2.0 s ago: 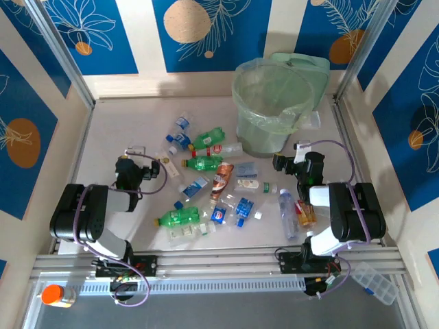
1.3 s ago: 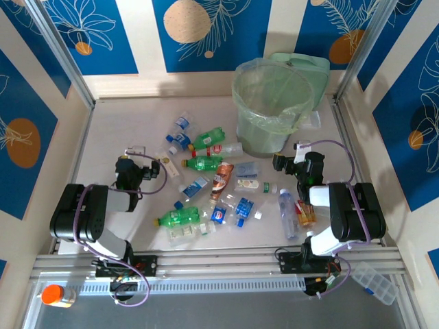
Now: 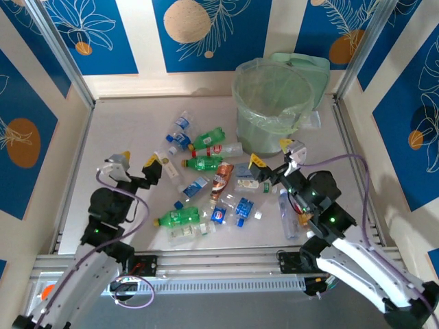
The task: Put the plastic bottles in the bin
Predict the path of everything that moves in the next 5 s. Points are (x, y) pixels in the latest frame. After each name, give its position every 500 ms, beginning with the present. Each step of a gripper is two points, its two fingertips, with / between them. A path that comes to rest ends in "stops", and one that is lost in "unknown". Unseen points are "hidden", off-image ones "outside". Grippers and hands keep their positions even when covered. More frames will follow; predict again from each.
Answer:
brown-label bottle: (220, 182) (220, 182) (220, 182) (220, 182) (219, 182) (220, 173) (223, 160) (231, 142) (246, 118) (262, 95) hidden
robot's left gripper: (130, 153)/(155, 154) (156, 183)/(173, 175) (148, 194)/(169, 186) (144, 194)/(165, 185) (143, 195)/(164, 187) (142, 195)/(163, 187) (154, 189)/(173, 186) (180, 176)/(203, 183) (163, 179)/(186, 185) (161, 180)/(184, 186) (156, 181)/(180, 185)
robot's right gripper: (254, 154)/(279, 141) (246, 175)/(271, 171) (234, 188)/(259, 185) (215, 167)/(237, 171) (219, 166)/(234, 169) (218, 164)/(230, 166) (210, 152)/(223, 149) (238, 108)/(252, 105) (262, 54)/(275, 54) (260, 79)/(272, 79) (255, 97)/(270, 97)

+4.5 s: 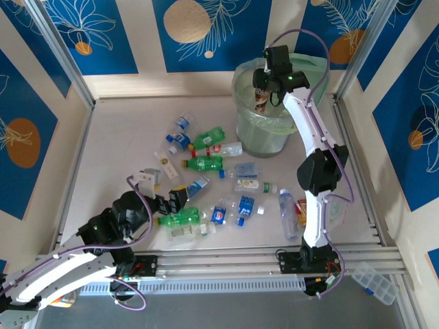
clear bottle with pale label: (190, 232) (190, 232) (190, 232) (190, 232) (190, 232) (190, 232) (190, 232) (191, 235) (191, 231) (190, 227) (186, 223)
robot's left gripper: (161, 180)/(185, 186) (156, 181)/(180, 185) (151, 183)/(176, 184) (148, 186)/(173, 184) (130, 203)/(154, 196) (122, 205)/(147, 196) stops
robot's right gripper: (260, 79)/(272, 79) (256, 97)/(269, 97) (253, 95)/(270, 94) (225, 106)/(244, 97) (204, 201)/(208, 185) (203, 233)/(199, 216) (204, 238)/(200, 220) (204, 239)/(201, 222) (203, 235)/(202, 225) (204, 230)/(202, 221) (201, 226)/(199, 216)

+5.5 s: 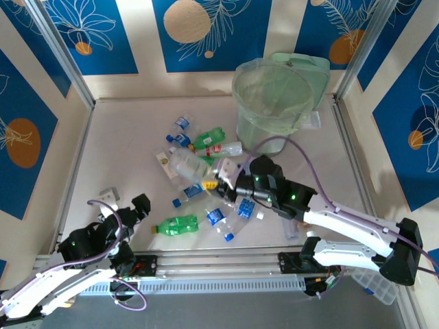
clear bottle with pale label: (193, 169) (255, 66) (263, 82) (263, 95) (263, 97) hidden hidden hidden hidden hidden hidden
robot's left gripper: (119, 206)/(142, 196) (119, 206)/(142, 196) (119, 207)/(142, 196) (119, 207)/(142, 196) (119, 207)/(142, 196) (120, 206)/(143, 196) (129, 204)/(152, 197) (144, 214)/(170, 212) (145, 221)/(171, 215) (162, 204)/(185, 219) (170, 210)/(188, 229)
robot's right gripper: (205, 182)/(209, 172) (252, 88)/(262, 86) (266, 97)/(275, 96) (263, 107)/(271, 106) (261, 110)/(273, 108) (262, 103)/(275, 102) (239, 131)/(252, 127) (223, 198)/(235, 189) (224, 194)/(236, 187) (234, 191)/(246, 184) (245, 188)/(257, 181)

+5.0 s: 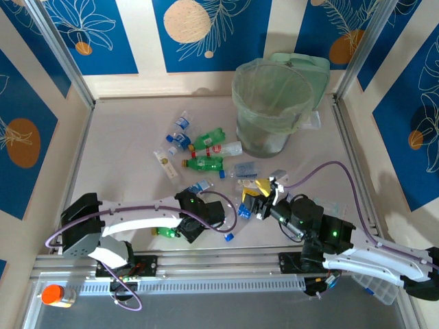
green bottle with yellow cap: (176, 228) (176, 231) (178, 229) (182, 219) (189, 202) (199, 196) (208, 193) (218, 190) (222, 186) (252, 105) (256, 101)
robot's left gripper: (170, 210)/(188, 229) (170, 214)/(189, 232) (172, 219)/(187, 228) (176, 213)/(189, 220) (181, 196)/(195, 202) (201, 186)/(213, 194) (211, 188)/(220, 198) (217, 191)/(224, 203) (208, 185)/(220, 200) (168, 179)/(185, 188) (171, 181)/(190, 190)
robot's right gripper: (244, 188)/(257, 181) (244, 189)/(256, 182) (244, 189)/(256, 182) (245, 189)/(256, 182) (247, 186)/(258, 180) (235, 183)/(247, 176) (220, 185)/(230, 170) (208, 198)/(213, 184) (211, 189)/(216, 179) (243, 98)/(257, 95) (263, 71)/(277, 72)

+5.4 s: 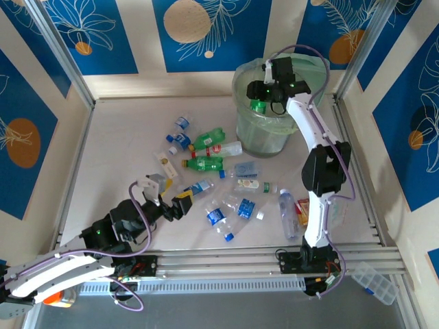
green bottle with yellow cap: (259, 98) (257, 103) (254, 108) stops
tall clear bottle with white cap: (289, 215) (289, 215) (289, 215) (289, 215) (289, 215) (289, 215) (286, 212) (280, 208) (277, 203) (271, 195) (269, 171)
robot's left gripper: (172, 181)/(191, 190) (172, 181)/(192, 190) (172, 180)/(192, 190) (175, 183)/(194, 192) (176, 184)/(196, 192) (177, 184)/(197, 192) (177, 184)/(197, 193) (176, 183)/(196, 191) (175, 183)/(196, 190) (166, 180)/(187, 186) (158, 179)/(179, 183)
robot's right gripper: (251, 92)/(263, 93) (244, 101)/(261, 101) (253, 82)/(271, 82) (248, 121)/(268, 117) (274, 186)/(294, 190) (284, 200)/(302, 209) (276, 204)/(292, 212) (275, 203)/(287, 208) (276, 194)/(286, 199) (264, 187)/(274, 188) (257, 171)/(267, 169)

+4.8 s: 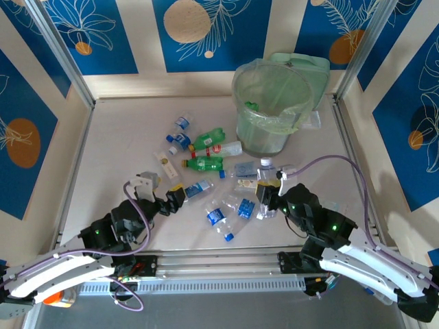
tall clear bottle with white cap: (267, 189) (271, 144) (272, 109) (267, 90) (264, 92) (263, 98) (266, 105) (268, 111) stops
robot's left gripper: (160, 179)/(181, 184) (156, 179)/(177, 183) (156, 179)/(177, 183) (156, 179)/(177, 183) (155, 179)/(176, 183) (155, 179)/(176, 183) (154, 179)/(175, 183) (154, 179)/(175, 183) (151, 183)/(172, 184) (140, 193)/(162, 191) (142, 194)/(164, 192)
robot's right gripper: (260, 183)/(269, 181) (251, 153)/(261, 150) (275, 87)/(286, 87) (262, 76)/(272, 76) (259, 96)/(268, 96) (255, 112)/(267, 110) (252, 105)/(269, 104) (251, 84)/(272, 82) (248, 123)/(270, 121) (305, 181)/(324, 196) (300, 192)/(322, 209)

